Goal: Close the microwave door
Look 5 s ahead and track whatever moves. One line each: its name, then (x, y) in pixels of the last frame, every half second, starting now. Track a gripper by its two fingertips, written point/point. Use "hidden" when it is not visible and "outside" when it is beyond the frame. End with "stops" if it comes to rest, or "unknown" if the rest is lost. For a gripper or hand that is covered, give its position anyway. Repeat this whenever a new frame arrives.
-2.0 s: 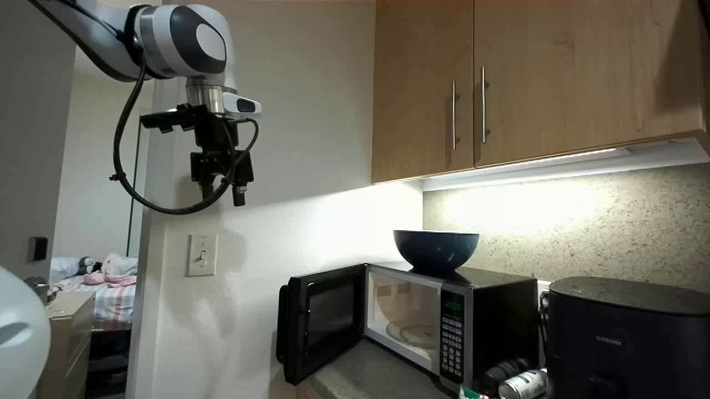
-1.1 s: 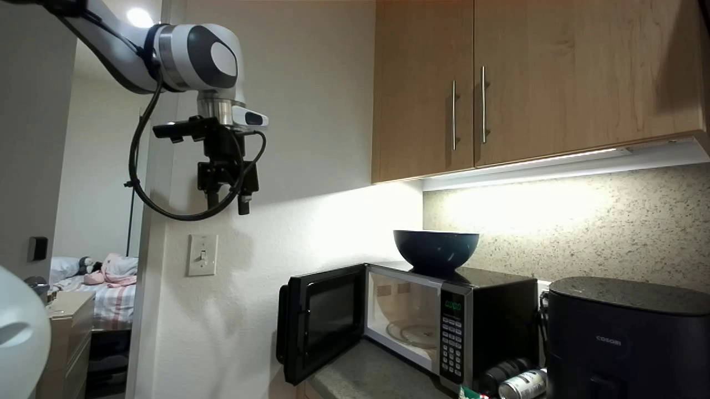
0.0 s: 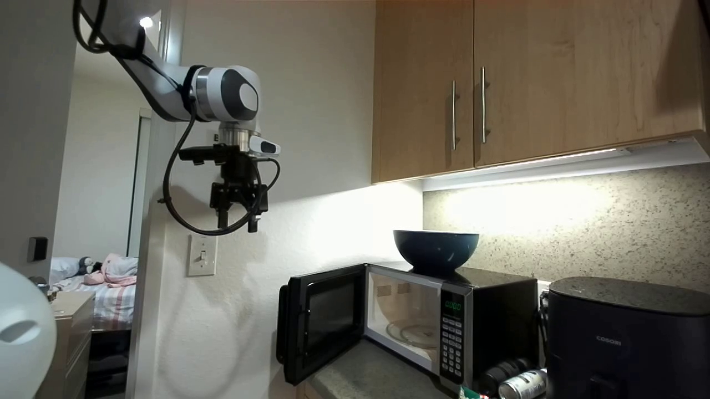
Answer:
black microwave door: (326, 320) (326, 320) (326, 320) (329, 321) (336, 322) (342, 323) (345, 324) (344, 324) (343, 324) (350, 325) (359, 326)
gripper: (252, 232)/(224, 229) (255, 246)/(226, 244) (269, 263)/(241, 261) (279, 273)/(251, 271) (302, 277)/(275, 275) (334, 272)/(312, 274) (313, 259)/(293, 259) (270, 264)/(246, 258) (282, 294)/(254, 288) (320, 304)/(292, 303) (350, 289)/(328, 295)

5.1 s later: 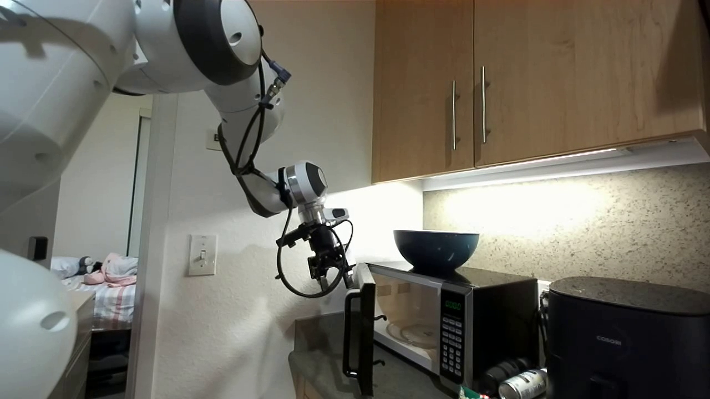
black microwave door: (362, 326) (367, 326) (377, 325) (390, 323) (394, 323) stops
gripper: (350, 288)/(328, 293) (350, 288)/(327, 295) (383, 287)/(363, 301) (406, 292)/(390, 307) (428, 298)/(416, 315) (431, 287)/(424, 304) (426, 283)/(427, 301) (425, 281)/(429, 299) (427, 281)/(432, 298) (426, 281)/(430, 299) (390, 279)/(386, 291)

